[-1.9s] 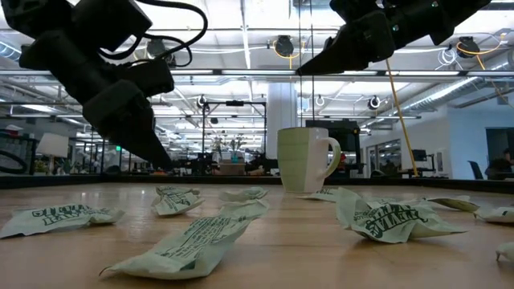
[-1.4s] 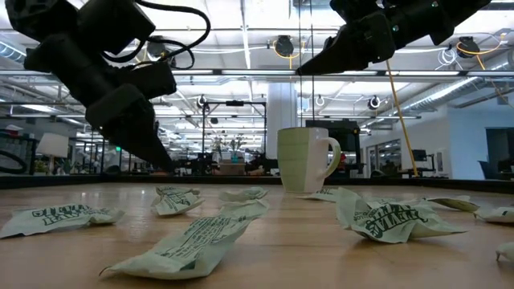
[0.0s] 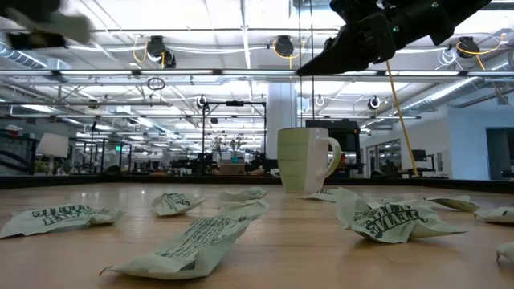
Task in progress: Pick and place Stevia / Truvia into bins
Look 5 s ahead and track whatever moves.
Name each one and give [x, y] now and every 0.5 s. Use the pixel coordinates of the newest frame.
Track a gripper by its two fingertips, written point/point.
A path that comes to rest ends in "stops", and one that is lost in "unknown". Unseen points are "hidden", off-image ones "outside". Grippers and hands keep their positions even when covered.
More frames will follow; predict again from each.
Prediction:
robot's left gripper: [38, 20]/[37, 17] outside outside outside outside outside outside outside [99, 89]/[93, 70] [205, 71]/[210, 67] [207, 80]/[212, 79]
robot's right gripper: [297, 74]/[295, 75] [298, 76]/[296, 77] [298, 76]/[295, 77] [298, 76]/[295, 77] [298, 76]/[295, 77] [296, 71]/[293, 72] [284, 37]/[283, 36] [284, 30]/[282, 30] [330, 60]/[318, 66] [324, 172]/[320, 171] [325, 205]/[324, 204]

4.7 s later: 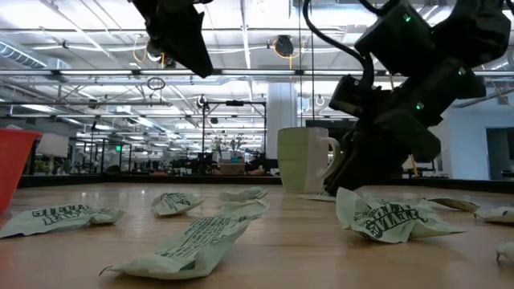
green Stevia packet: [324, 196] [320, 196] [199, 110] [69, 36] hidden hidden hidden hidden hidden hidden hidden
robot's left gripper: [207, 75]/[211, 73] [202, 83]/[206, 82] [189, 67]/[193, 68] [177, 22]/[183, 20] [174, 22]/[180, 19] [173, 24]/[179, 19] [154, 23]/[153, 8] [26, 22]/outside outside outside outside
robot's right gripper: [325, 196]/[322, 194] [323, 202]/[323, 202] [226, 22]/[226, 23] [82, 44]/[82, 45] outside/[11, 29] [17, 55]/[20, 67] [91, 60]/[87, 73] [222, 78]/[219, 82] [256, 48]/[255, 51] [262, 43]/[259, 46] [264, 45]/[261, 48]

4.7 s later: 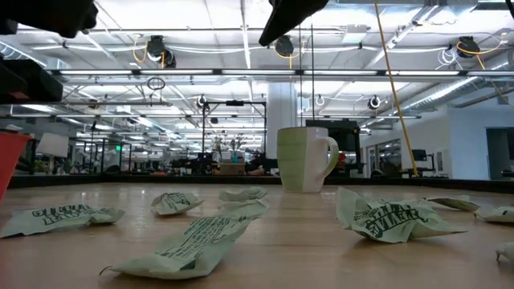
green Stevia packet: [61, 219] [61, 219] [61, 219] [61, 219] [61, 219] [61, 219] [61, 219] [61, 219] [61, 219] [57, 220] [77, 214]
robot's left gripper: outside outside outside outside [21, 65]/[20, 65] outside outside [110, 107]/[96, 93] [108, 187]/[87, 181] [109, 220]/[77, 220] [99, 153]/[97, 152]
robot's right gripper: [263, 44]/[260, 47] [264, 45]/[261, 48] [264, 45]/[261, 48] [261, 42]/[258, 46] [271, 50]/[268, 53] [313, 105]/[308, 106] [310, 111]/[305, 111] [337, 120]/[333, 120] stops

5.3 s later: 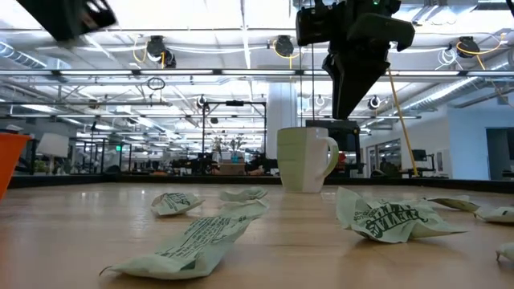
green Stevia packet: [176, 204] [176, 204] [176, 204] [176, 204] [182, 204] [189, 204] [197, 204] hidden hidden hidden hidden
robot's left gripper: [73, 45]/[73, 44] outside outside [41, 94]/[28, 82] [167, 170]/[151, 173] [182, 185]/[168, 187] [187, 217]/[172, 222] [141, 115]/[141, 115] outside outside [13, 79]/outside
robot's right gripper: [337, 120]/[334, 120] [332, 119]/[329, 119] [332, 119]/[329, 119] [312, 111]/[309, 112] [319, 109]/[314, 112] [318, 108]/[314, 111] [318, 108]/[314, 111] [319, 108]/[314, 111] [317, 107]/[312, 110] [308, 103]/[304, 107] [272, 138]/[267, 138]

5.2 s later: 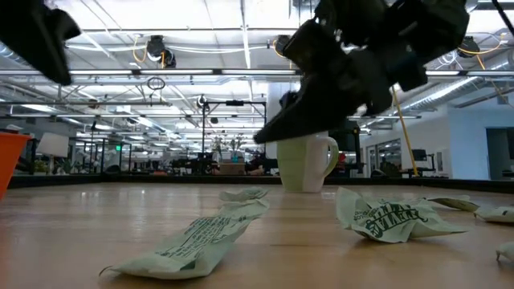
green Stevia packet: [243, 195] [244, 193] [231, 162] [208, 109] [205, 95] [207, 96] [186, 83] [161, 68] hidden hidden hidden
orange plastic basket: [8, 164] [8, 164] [8, 164] [8, 164] [8, 164] [8, 164] [8, 164] [8, 164] [8, 164] [8, 164] [19, 169]
robot's left gripper: [70, 83]/[61, 78] [159, 63]/[161, 57] [172, 61]/[174, 56] [187, 85]/[193, 80] [206, 83]/[212, 75] [209, 87]/[215, 79] [211, 83]/[212, 83] [167, 60]/[167, 60] outside outside outside
robot's right gripper: [256, 141]/[252, 143] [254, 194]/[252, 192] [249, 187]/[249, 187] [211, 96]/[211, 96] [217, 110]/[217, 110] [218, 106]/[218, 106] [217, 105]/[218, 104] [221, 122]/[222, 119] [223, 127]/[224, 123] stops

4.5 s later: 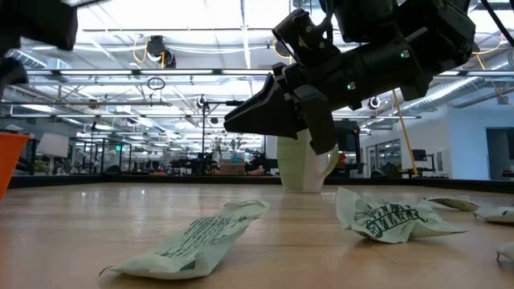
green Stevia packet: [454, 204] [454, 204] [454, 204] [454, 204] [454, 204] [454, 204] [456, 204] [456, 205] [419, 169] [369, 116] hidden
green Stevia packet: [404, 206] [404, 206] [404, 206] [404, 206] [404, 206] [404, 206] [404, 206] [404, 206] [378, 199] [337, 189] [333, 195]
orange plastic basket: [8, 164] [19, 169] [55, 170] [84, 170] [102, 170] stops
robot's left gripper: outside outside [100, 159]/[100, 159] [150, 178]/[150, 178] [185, 148]/[184, 148] [215, 111]/[215, 110] [233, 92]/[234, 91] [233, 93]/[234, 91] [234, 92]/[235, 90] [234, 26]/[235, 24] outside
robot's right gripper: [223, 128]/[224, 123] [223, 128]/[224, 123] [223, 128]/[224, 123] [223, 129]/[224, 124] [268, 100]/[261, 101] [390, 137]/[378, 140] [430, 203]/[418, 202] [439, 212]/[417, 210] [419, 204]/[416, 204] [298, 52]/[298, 53] [166, 88]/[166, 88]

